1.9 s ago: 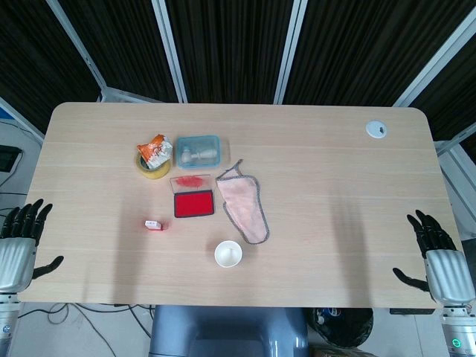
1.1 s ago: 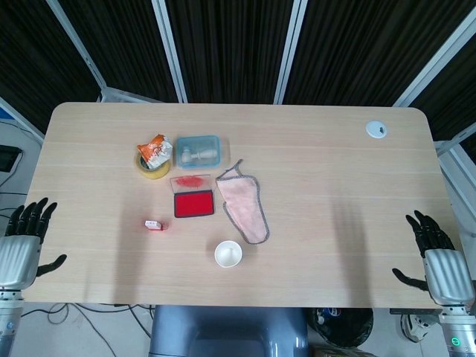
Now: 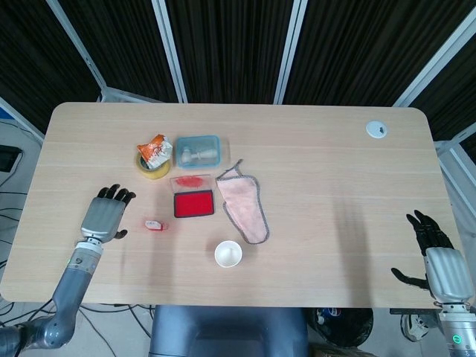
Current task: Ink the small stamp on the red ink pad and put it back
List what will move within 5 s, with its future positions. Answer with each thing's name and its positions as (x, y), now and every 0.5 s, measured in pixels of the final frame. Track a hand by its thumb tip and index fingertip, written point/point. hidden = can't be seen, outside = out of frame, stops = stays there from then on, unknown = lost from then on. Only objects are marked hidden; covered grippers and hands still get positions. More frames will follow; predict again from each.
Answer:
small white and red stamp: (154, 225) (154, 225) (154, 225) (154, 225) (154, 225) (154, 225) (156, 222) (163, 213) (179, 205) (189, 205) (189, 203)
left robot hand: (126, 231)/(135, 195) (140, 233)/(148, 205) (149, 230)/(156, 209) (153, 229)/(159, 211) (154, 229)/(159, 213) (155, 228)/(159, 214) (156, 225)/(160, 213) (162, 217)/(166, 206) (180, 210)/(184, 199) (189, 210)/(194, 199) (189, 209)/(194, 196)

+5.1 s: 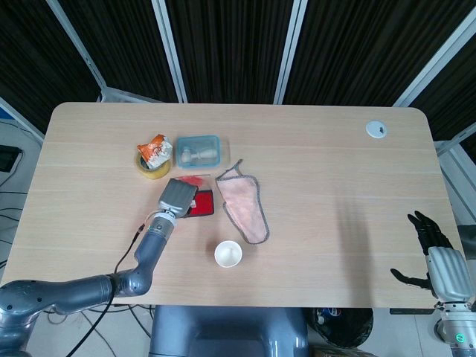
small white and red stamp: (188, 202) (185, 203) (185, 203) (186, 204) (185, 204) (184, 204) (184, 203) (183, 203) (173, 209) (159, 218) (156, 223)
left robot hand: (189, 208)/(194, 196) (186, 209)/(191, 197) (186, 209)/(191, 197) (187, 210)/(192, 198) (186, 210)/(191, 198) (185, 210)/(190, 198) (185, 209)/(191, 197) (184, 209)/(190, 197) (173, 214)/(179, 201) (160, 222)/(165, 209) (157, 227)/(163, 214)

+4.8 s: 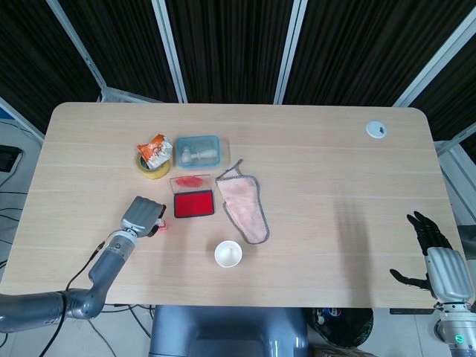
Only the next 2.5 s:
left robot hand: (157, 227)/(163, 213) (157, 228)/(162, 216) (155, 228)/(160, 213) (151, 229)/(159, 208) (147, 234)/(156, 204) (120, 236)/(127, 189)

